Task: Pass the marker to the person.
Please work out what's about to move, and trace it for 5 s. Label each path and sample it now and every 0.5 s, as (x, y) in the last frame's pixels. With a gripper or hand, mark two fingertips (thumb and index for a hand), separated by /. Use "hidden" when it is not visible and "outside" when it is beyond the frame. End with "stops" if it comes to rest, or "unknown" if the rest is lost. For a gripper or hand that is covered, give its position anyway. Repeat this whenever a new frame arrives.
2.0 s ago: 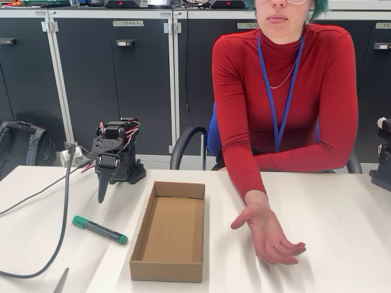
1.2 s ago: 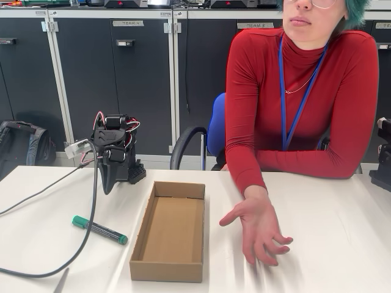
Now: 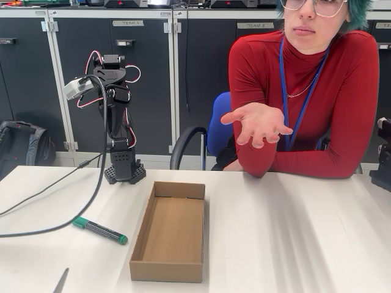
person's hand: (222, 121)/(239, 143) (222, 118)/(238, 140) (222, 115)/(237, 136) (223, 113)/(237, 133) (226, 112)/(240, 132) (227, 110)/(243, 131) (229, 108)/(243, 128) (228, 107)/(241, 127) stops
gripper: (116, 141)/(116, 141) (101, 156)/(101, 156) (89, 175)/(89, 176) (98, 184)/(103, 184) (85, 200)/(85, 201) (100, 219)/(99, 221) (108, 214)/(108, 219) (103, 220)/(102, 228) (100, 212)/(97, 221) (93, 207)/(87, 217) (90, 216)/(84, 228)

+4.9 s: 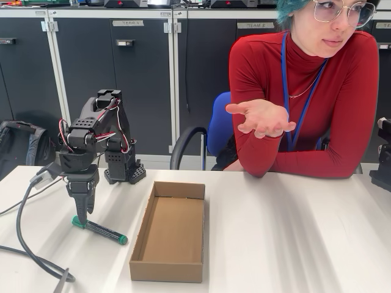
person's hand: (226, 108)/(239, 128) (225, 107)/(238, 127) (225, 107)/(237, 127) (225, 106)/(238, 125) (226, 105)/(239, 121) (226, 103)/(240, 116) (226, 102)/(241, 112) stops
gripper: (91, 214)/(86, 225) (86, 220)/(79, 233) (88, 215)/(80, 228) (87, 212)/(79, 224) (83, 211)/(74, 223) (81, 222)/(71, 233) (83, 213)/(74, 226) (83, 213)/(75, 226) (83, 205)/(76, 218) (86, 205)/(78, 217) (85, 215)/(77, 227)

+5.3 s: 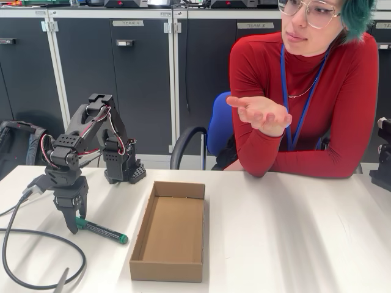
green-capped marker: (100, 230) (104, 218) (105, 202) (101, 172) (115, 157) (128, 141) (150, 125) (201, 105) (213, 99) (212, 95) (222, 84)
person's hand: (227, 100)/(241, 110) (227, 100)/(240, 110) (226, 100)/(239, 111) (225, 100)/(238, 112) (225, 101)/(237, 114) (225, 102)/(237, 117) (226, 104)/(237, 120) (226, 109)/(238, 127) (221, 123)/(231, 143) (208, 145)/(214, 168) (205, 152)/(212, 174)
gripper: (84, 219)/(77, 231) (84, 219)/(82, 224) (87, 198)/(85, 203) (75, 170)/(73, 171) (76, 147)/(77, 145) (90, 126)/(94, 123) (137, 121)/(144, 117) (200, 94)/(205, 89) (206, 90)/(210, 86) (212, 78)/(216, 73) (219, 67)/(223, 62)

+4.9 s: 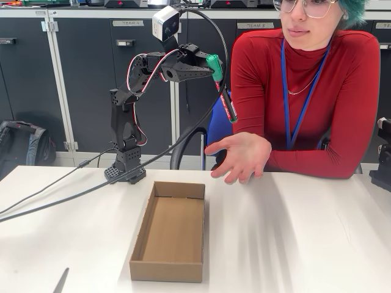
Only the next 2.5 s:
green-capped marker: (222, 88) (220, 77) (210, 124) (215, 149) (224, 145) (222, 151)
person's hand: (205, 151)/(212, 175) (206, 153)/(214, 172) (208, 156)/(218, 178) (204, 159)/(214, 183) (198, 158)/(206, 179) (198, 157)/(205, 178)
gripper: (217, 72)/(222, 67) (204, 67)/(208, 60) (187, 121)/(190, 112) (200, 153)/(205, 147) (213, 151)/(217, 144) (208, 156)/(213, 149)

